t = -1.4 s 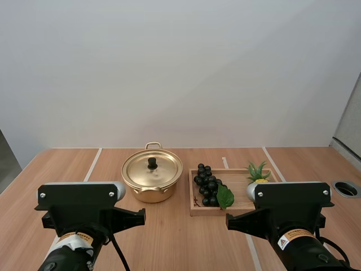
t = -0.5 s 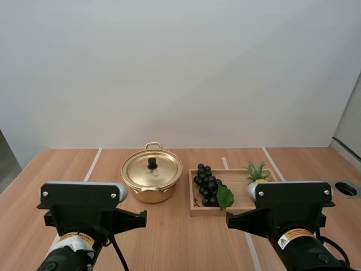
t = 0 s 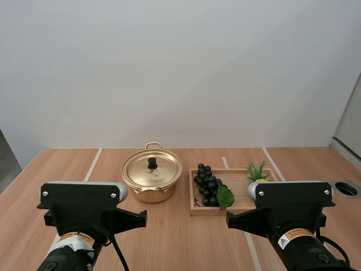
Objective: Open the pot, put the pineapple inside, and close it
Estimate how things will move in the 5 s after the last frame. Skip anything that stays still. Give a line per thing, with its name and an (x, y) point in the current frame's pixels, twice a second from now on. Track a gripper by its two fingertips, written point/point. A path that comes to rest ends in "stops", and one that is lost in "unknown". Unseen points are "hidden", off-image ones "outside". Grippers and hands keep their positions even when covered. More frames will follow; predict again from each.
robot's left gripper: (112, 194)/(112, 194) (86, 131)/(86, 131) (46, 84)/(46, 84) outside (88, 5)/(88, 5) (116, 101)/(116, 101) (129, 130)/(129, 130) (142, 150)/(142, 150) (138, 150)/(156, 156) (146, 155)/(165, 162) (145, 155)/(163, 164)
robot's right gripper: (259, 199)/(259, 199) (277, 124)/(277, 124) (350, 83)/(350, 83) outside (302, 15)/(302, 15) (284, 102)/(284, 102) (277, 133)/(277, 133) (274, 145)/(274, 145) (275, 146)/(275, 146) stops

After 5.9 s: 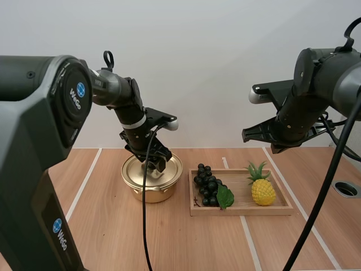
gold pot lid with black knob: (152, 168) (152, 168) (152, 168) (152, 168) (149, 163) (133, 62) (124, 1) hidden hidden hidden hidden
robot's left gripper: (145, 160)/(163, 170) (146, 160)/(163, 169) (147, 161)/(162, 169) (152, 165)/(160, 169) (150, 153)/(157, 157) (137, 43)/(147, 50) outside outside outside outside outside
robot's right gripper: (275, 148)/(275, 148) (275, 148)/(275, 148) (275, 148)/(275, 148) (275, 148)/(275, 148) (275, 139)/(275, 139) (275, 135)/(275, 135) (273, 134)/(273, 134) (269, 162)/(269, 162) (252, 172)/(279, 169) (247, 171)/(274, 171) (251, 186)/(278, 186)

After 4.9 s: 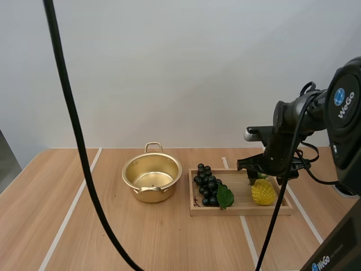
yellow toy pineapple: (262, 186) (262, 186) (262, 185) (261, 183) (261, 182) (246, 135) (225, 99) (185, 112) (159, 143) (156, 160) (157, 169)
robot's right gripper: (251, 182)/(278, 182) (251, 186)/(278, 187) (249, 195)/(276, 195) (251, 197)/(274, 197) (251, 192)/(274, 192) (255, 124)/(280, 125) (212, 110)/(235, 107) (174, 124)/(196, 119) (149, 160)/(169, 151) (147, 176)/(166, 167) (148, 183)/(167, 174)

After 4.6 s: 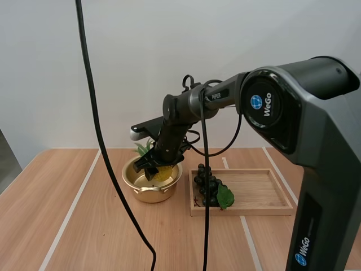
gold pot lid with black knob: hidden hidden hidden hidden hidden (100, 0) (118, 14) (133, 66) (138, 107) (143, 126) (147, 143)
yellow toy pineapple: (156, 163) (157, 171) (156, 172) (156, 174) stops
robot's left gripper: outside outside outside outside outside outside outside (131, 65)/(142, 70) (135, 99)/(145, 103) (141, 121)/(150, 124) (144, 143)/(152, 146)
robot's right gripper: (147, 178)/(166, 169) (149, 184)/(167, 175) (151, 187)/(168, 177) (149, 187)/(168, 175) (149, 176)/(168, 164) (153, 131)/(175, 120) (247, 78)/(256, 77) (276, 83)/(276, 83) (281, 127)/(281, 127) (277, 135)/(277, 135) (276, 138)/(276, 138)

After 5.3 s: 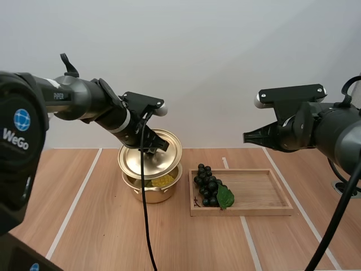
gold pot lid with black knob: (150, 154) (150, 159) (150, 160) (149, 166) (148, 169) (148, 169) (149, 169) (151, 168) stops
robot's left gripper: (148, 147)/(156, 150) (149, 152)/(157, 155) (149, 152)/(157, 155) (148, 159)/(156, 162) (148, 163)/(156, 166) (148, 162)/(156, 165) (149, 158)/(156, 162) (151, 157)/(159, 160) (153, 161)/(160, 164) (153, 161)/(160, 164) (147, 153)/(166, 162)
robot's right gripper: (276, 138)/(276, 138) (273, 143)/(273, 143) stops

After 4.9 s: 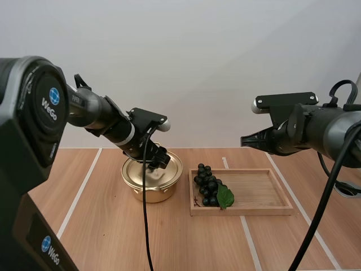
robot's left gripper: (147, 158)/(166, 166) (142, 98)/(166, 109) (144, 56)/(145, 57) (108, 59)/(108, 59) (77, 60)/(78, 60) (101, 110)/(101, 110) (112, 165)/(112, 165) (117, 187)/(117, 187) (121, 194)/(121, 194) (120, 194)/(120, 194) (116, 193)/(117, 193)
robot's right gripper: (272, 144)/(272, 144) (273, 141)/(273, 141) (286, 114)/(286, 114) (304, 90)/(305, 90) (300, 90)/(300, 90) (276, 102)/(276, 102) (265, 158)/(265, 158) (260, 189)/(260, 189) (260, 200)/(260, 200) stops

